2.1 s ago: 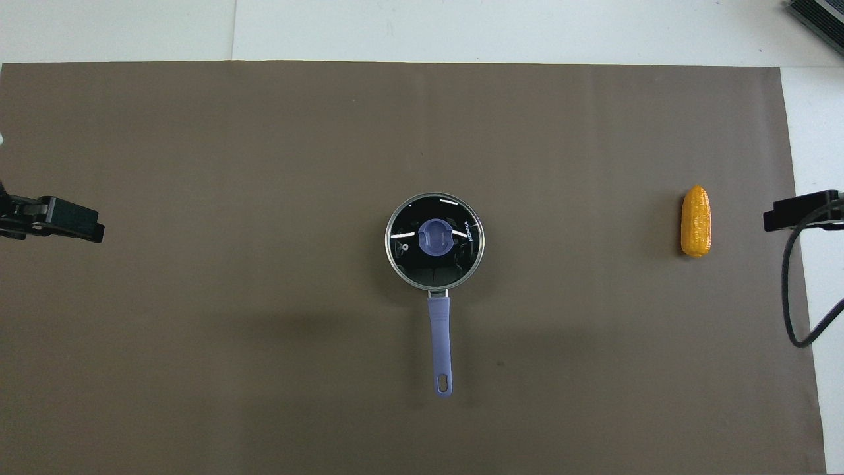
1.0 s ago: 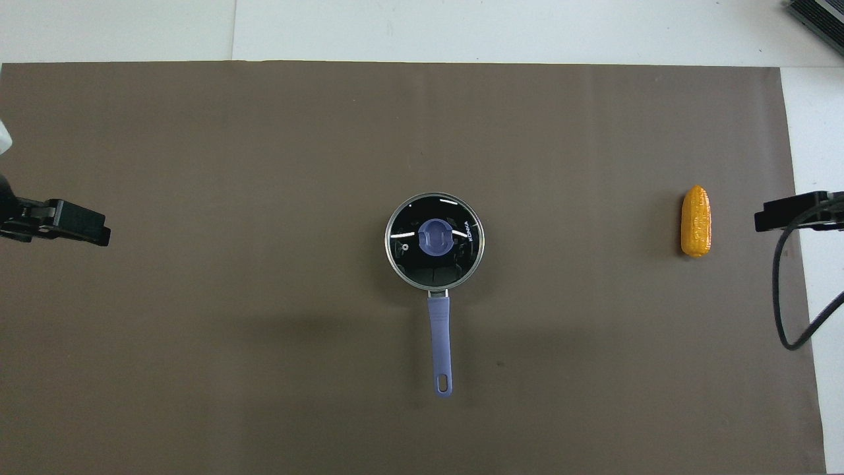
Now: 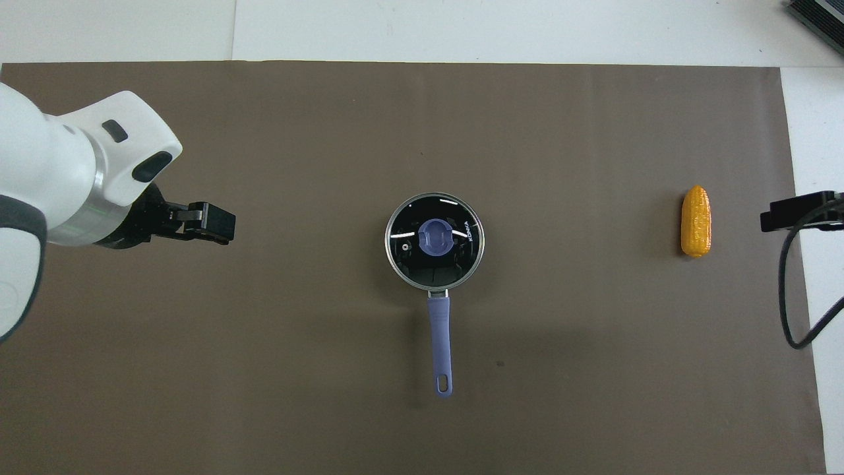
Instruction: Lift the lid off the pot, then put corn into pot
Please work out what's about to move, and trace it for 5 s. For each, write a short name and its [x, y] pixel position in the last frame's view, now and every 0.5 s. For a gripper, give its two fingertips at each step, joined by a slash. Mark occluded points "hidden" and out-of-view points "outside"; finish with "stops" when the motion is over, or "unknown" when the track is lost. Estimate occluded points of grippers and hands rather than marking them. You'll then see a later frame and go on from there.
glass lid with blue knob: [434, 241] [434, 241] [434, 241] [434, 241] [434, 241] [434, 241] [434, 241] [434, 241] [436, 240] [435, 232] [408, 218]
yellow corn cob: [695, 222] [695, 222] [695, 222] [695, 222] [695, 222] [695, 222] [692, 221] [687, 216] [687, 216] [708, 201] [728, 199]
robot's left gripper: [243, 232]/[173, 231] [317, 234]/[250, 233] [395, 240]/[336, 243] [437, 229]/[383, 236] [449, 233]/[397, 241] [460, 241]/[410, 250] [460, 236]/[410, 246] [458, 238]/[413, 247] [451, 239]/[420, 246] [447, 234]/[415, 241] [394, 205]/[358, 213]
robot's right gripper: outside/[769, 222] [803, 223]/[735, 221] [744, 204]/[688, 201] [731, 206]/[683, 203] [725, 215]/[679, 212] [719, 213]/[677, 211] [704, 214]/[685, 213] [697, 209]/[678, 209] [698, 207]/[679, 207] [715, 193]/[695, 193] [738, 189]/[715, 190]

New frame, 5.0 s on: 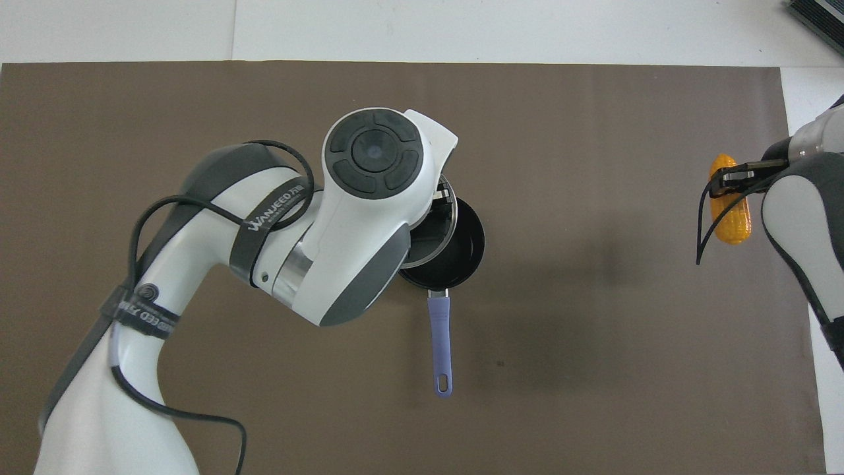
glass lid with blue knob: [406, 218] [334, 201] [218, 178] [185, 182] [124, 220] [131, 249] [152, 255] [174, 261] stops
yellow corn cob: [729, 199] [702, 194] [527, 215] [492, 223] [438, 236] [434, 238] [434, 239] [437, 240] [440, 241] [446, 243] [451, 243]
robot's left gripper: [389, 204]/[352, 212] [308, 190]/[271, 196] [228, 177]/[190, 180] [157, 189]/[119, 188] [128, 237]/[92, 234] [149, 253]/[116, 249] [171, 257]/[140, 253] [178, 262]/[149, 257] [181, 263]/[141, 256] [169, 244]/[119, 235] [144, 211]/[85, 208]
robot's right gripper: [738, 188]/[714, 189] [661, 183]/[638, 185] [541, 209]/[518, 209] [478, 213]/[456, 213] [439, 222]/[418, 224] [445, 223]/[425, 224] [444, 226]/[424, 227] [446, 230]/[427, 231] [449, 235]/[429, 236] [457, 235]/[421, 237] [474, 209]/[423, 209]

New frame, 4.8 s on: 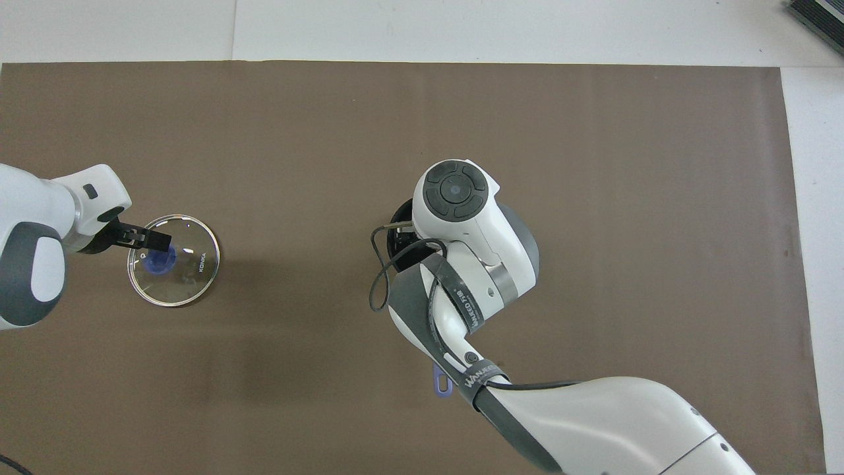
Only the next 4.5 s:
robot's left gripper: [143, 223]/[87, 218] [165, 205]/[105, 199] [128, 202]/[60, 196] [99, 209]/[27, 205] [99, 212]/[27, 208] [97, 214]/[25, 209] [97, 219]/[24, 214] [97, 223]/[24, 218] [91, 227]/[18, 222] [91, 227]/[18, 222]
robot's right gripper: [460, 227]/[412, 229] [537, 188]/[480, 186] [665, 202]/[598, 202] [754, 229]/[679, 226] [802, 237]/[730, 228] [772, 237]/[696, 233] [801, 233]/[724, 226] [811, 229]/[734, 223] [828, 229]/[751, 221] [825, 229]/[747, 221]

